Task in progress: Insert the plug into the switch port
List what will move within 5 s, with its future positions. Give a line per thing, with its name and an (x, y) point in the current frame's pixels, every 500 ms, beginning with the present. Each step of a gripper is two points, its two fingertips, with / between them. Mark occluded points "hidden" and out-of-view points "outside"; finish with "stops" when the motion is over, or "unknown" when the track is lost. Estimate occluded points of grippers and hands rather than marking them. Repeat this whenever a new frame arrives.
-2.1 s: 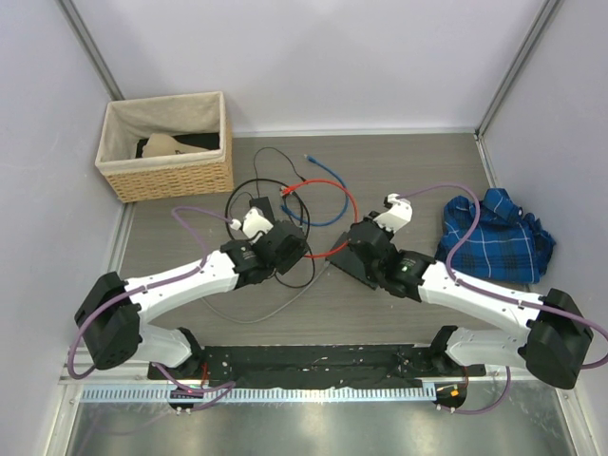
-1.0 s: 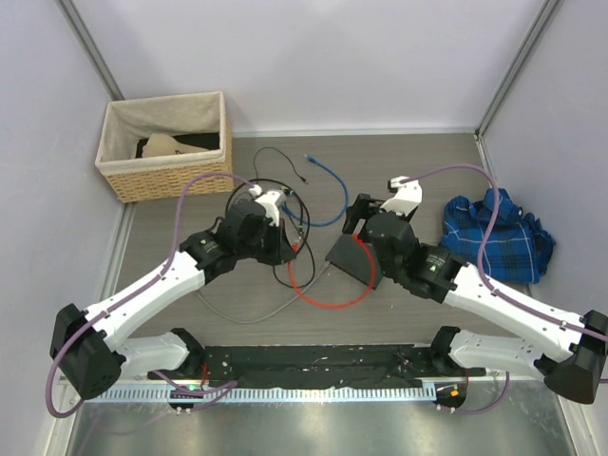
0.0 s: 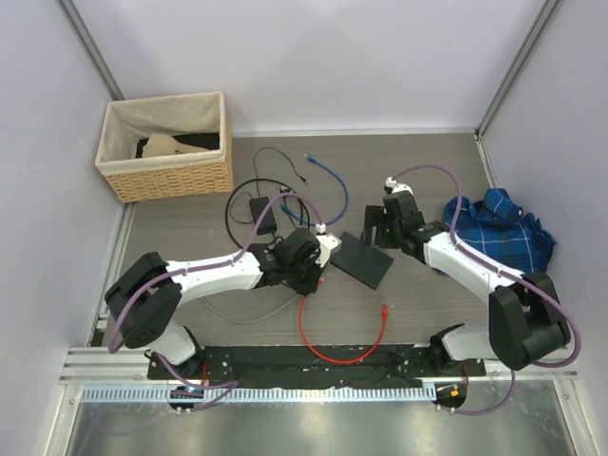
red ethernet cable: (339, 330) (348, 325) (351, 319) (344, 308) (346, 310) (350, 311) (352, 313) (352, 313) (352, 313) (355, 313) (349, 313)
robot's left gripper: (314, 289)/(315, 289) (321, 289)/(322, 290) (322, 280)/(323, 281) (319, 275)/(319, 275) (324, 268)/(325, 268) (328, 271)/(329, 271) (322, 265)/(331, 273) (323, 257)/(333, 266) (327, 260)/(335, 267) (333, 265)/(333, 266) (322, 274)/(323, 274)
robot's right gripper: (363, 238)/(389, 239) (368, 239)/(392, 242) (361, 245)/(385, 248) (367, 251)/(390, 257) (346, 250)/(359, 257) (330, 253)/(336, 258) (334, 255)/(334, 256) (337, 255)/(338, 255) (337, 255)/(337, 256) (337, 255)/(337, 255) (348, 227)/(366, 237)

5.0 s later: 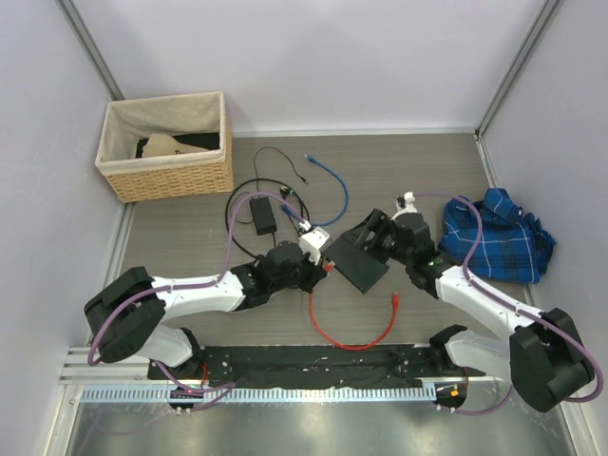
red ethernet cable: (350, 313) (346, 314) (347, 310) (348, 307) (349, 306) (351, 305) (346, 300) (341, 299) (340, 299) (338, 298) (335, 298)
black network switch: (356, 262) (356, 262) (356, 262) (356, 262) (357, 262) (357, 262) (355, 263) (352, 262) (350, 261) (346, 259) (344, 260)
robot's left gripper: (325, 272)/(325, 272) (319, 274)/(319, 274) (318, 271)/(319, 271) (320, 269)/(320, 270) (322, 268)/(322, 268) (324, 266)/(324, 267) (322, 264)/(322, 265) (317, 262)/(318, 263) (317, 263)/(317, 263) (313, 261)/(313, 261) (312, 261)/(312, 261)
robot's right gripper: (343, 235)/(359, 245) (358, 225)/(384, 228) (353, 235)/(379, 235) (350, 240)/(374, 239) (347, 243)/(370, 242) (344, 247)/(364, 246) (343, 251)/(362, 248) (340, 252)/(360, 248) (335, 246)/(352, 241) (330, 249)/(347, 241) (328, 251)/(344, 241)

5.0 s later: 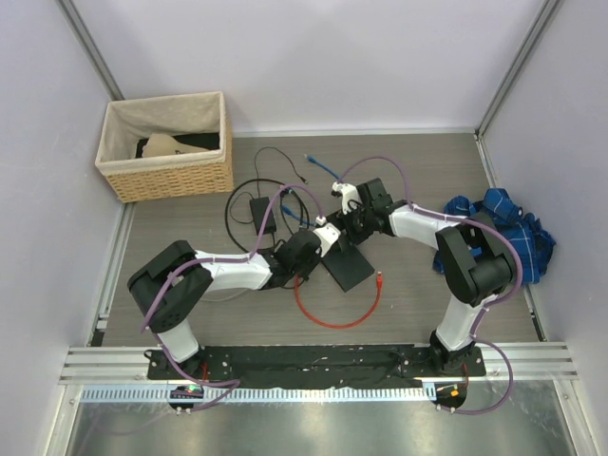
red ethernet cable: (334, 297) (339, 300) (339, 302) (339, 304) (337, 306) (336, 309) stops
black network switch: (344, 259) (348, 265) (348, 265) (349, 265) (349, 265) (350, 265) (350, 265) (352, 268) (351, 275) stops
robot's left gripper: (311, 261)/(312, 261) (313, 264)/(315, 267) (309, 261)/(320, 269) (300, 278)/(306, 282) (307, 277)/(307, 277) (307, 276)/(307, 276) (309, 274)/(309, 274) (310, 274)/(311, 275) (291, 247)/(314, 258) (197, 219)/(235, 217) (186, 229)/(224, 229)
robot's right gripper: (328, 251)/(344, 241) (332, 251)/(350, 244) (332, 250)/(351, 244) (333, 250)/(351, 244) (332, 250)/(351, 244) (331, 252)/(349, 245) (330, 254)/(349, 246) (333, 254)/(352, 246) (341, 254)/(363, 247) (313, 214)/(331, 206) (307, 214)/(321, 208)

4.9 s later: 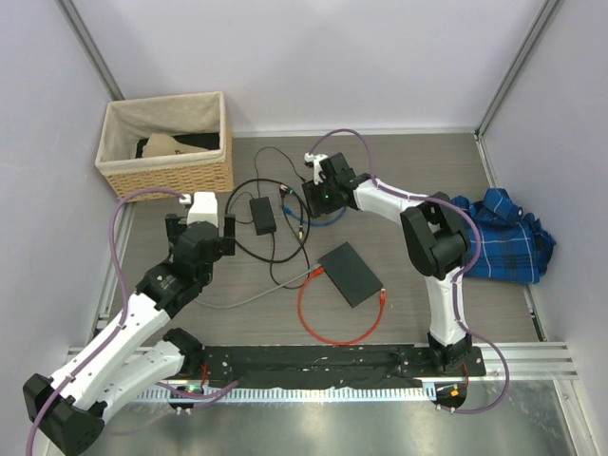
black ethernet cable: (268, 219) (268, 219) (273, 199) (269, 228) (268, 236) (268, 236) (267, 236) (259, 244) (263, 255) stops
robot's left gripper: (186, 230)/(224, 230) (186, 229)/(223, 229) (184, 229)/(222, 225) (226, 210)/(252, 199) (277, 213)/(297, 208) (286, 211)/(298, 209) (293, 213)/(293, 213) (294, 259)/(295, 260) (309, 298)/(309, 298) (313, 295)/(313, 296) (317, 293)/(317, 293)
robot's right gripper: (309, 215)/(322, 208) (298, 207)/(301, 206) (296, 166)/(297, 166) (297, 222)/(297, 222) (295, 228)/(296, 228) (294, 229)/(295, 229) (292, 233)/(302, 232) (329, 212)/(354, 213) (355, 238)/(379, 241) (350, 245)/(372, 248) (345, 244)/(367, 247)

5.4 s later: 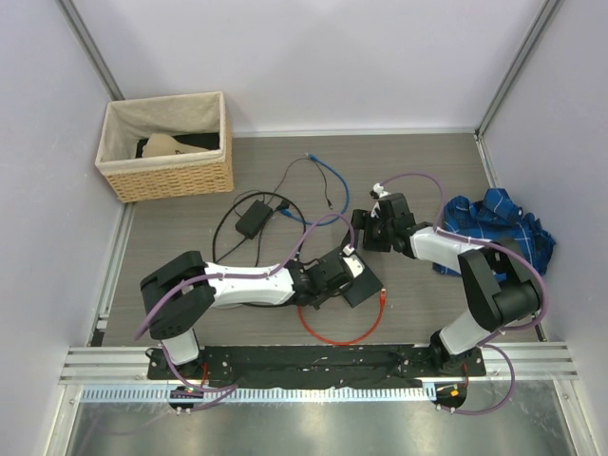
robot's left gripper: (316, 291)/(316, 291) (319, 287)/(320, 288) (320, 287)/(320, 287) (315, 285)/(315, 286) (315, 287)/(315, 287) (318, 287)/(318, 287) (318, 284)/(318, 284) (318, 282)/(318, 283) (312, 279)/(313, 280) (310, 262)/(329, 271) (211, 212)/(247, 211)
robot's right gripper: (343, 244)/(364, 246) (342, 244)/(362, 246) (343, 249)/(363, 250) (336, 253)/(353, 251) (332, 252)/(349, 251) (329, 249)/(347, 250) (331, 249)/(351, 251) (330, 246)/(350, 249) (336, 251)/(356, 254) (346, 253)/(369, 254) (332, 219)/(349, 213)

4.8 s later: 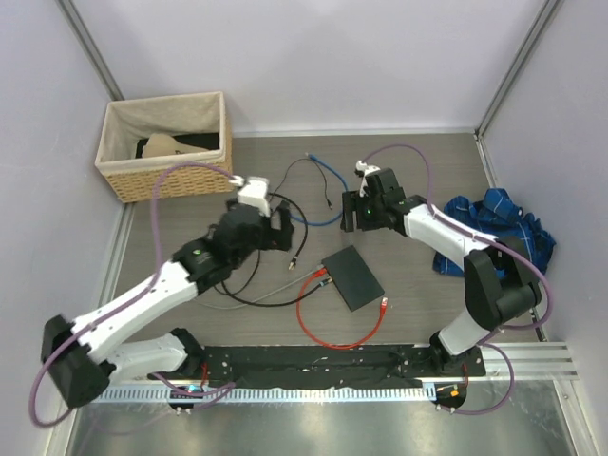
black ethernet cable: (268, 252) (268, 252) (268, 252) (282, 245) stops
blue ethernet cable: (321, 196) (321, 196) (321, 196) (394, 225) (403, 229) (404, 229) (401, 228) (370, 221) (338, 224) (333, 235) (333, 236)
robot's left gripper: (260, 223)/(294, 228) (196, 229)/(233, 228) (188, 228)/(225, 227) (188, 227)/(225, 227) (190, 227)/(227, 226) (191, 227)/(228, 227) (192, 227)/(229, 227) (210, 229)/(245, 228) (260, 214)/(286, 216) (300, 222)/(318, 224) (301, 225)/(313, 225)
robot's right gripper: (343, 227)/(364, 224) (318, 223)/(330, 215) (314, 225)/(321, 218) (361, 235)/(361, 235) (366, 218)/(371, 216) (360, 233)/(373, 229) (358, 224)/(362, 223) (351, 209)/(351, 209) (318, 222)/(319, 221) (311, 226)/(311, 226) (314, 229)/(314, 229)

